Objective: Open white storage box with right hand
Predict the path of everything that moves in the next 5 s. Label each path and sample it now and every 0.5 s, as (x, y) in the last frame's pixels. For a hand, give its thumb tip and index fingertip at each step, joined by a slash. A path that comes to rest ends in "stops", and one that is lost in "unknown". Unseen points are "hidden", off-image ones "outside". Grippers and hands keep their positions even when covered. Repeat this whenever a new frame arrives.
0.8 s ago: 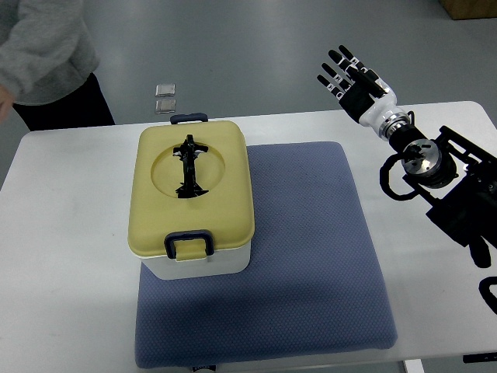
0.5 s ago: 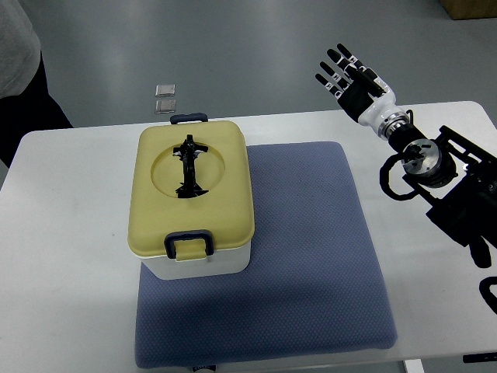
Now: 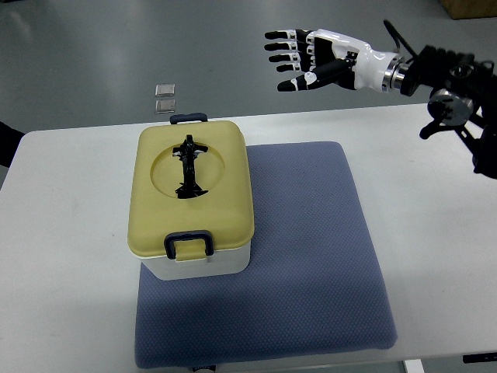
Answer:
yellow lid with black handle: (191, 187) (191, 187) (191, 187) (191, 187) (191, 187) (191, 187) (186, 184) (228, 155) (307, 147) (349, 172) (315, 205)
right robot hand: (280, 87)/(266, 35) (258, 113)/(225, 64) (236, 139)/(184, 93) (220, 155)/(162, 109) (208, 164)/(155, 115) (200, 162)/(157, 131) (189, 152)/(156, 142) (233, 115)/(207, 110) (312, 110)/(290, 104) (352, 145)/(334, 138) (306, 183)/(284, 177)

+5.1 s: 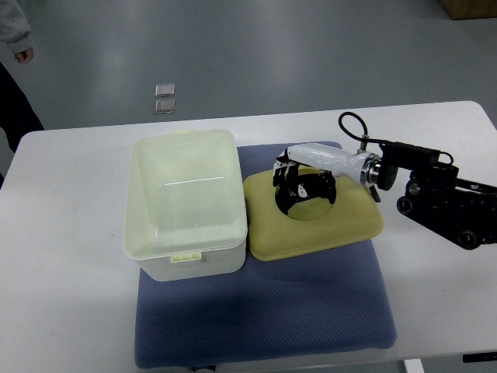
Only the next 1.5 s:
right robot hand: (299, 190)/(276, 184) (315, 205)/(279, 163) (303, 97)/(301, 40) (351, 62)/(339, 36)

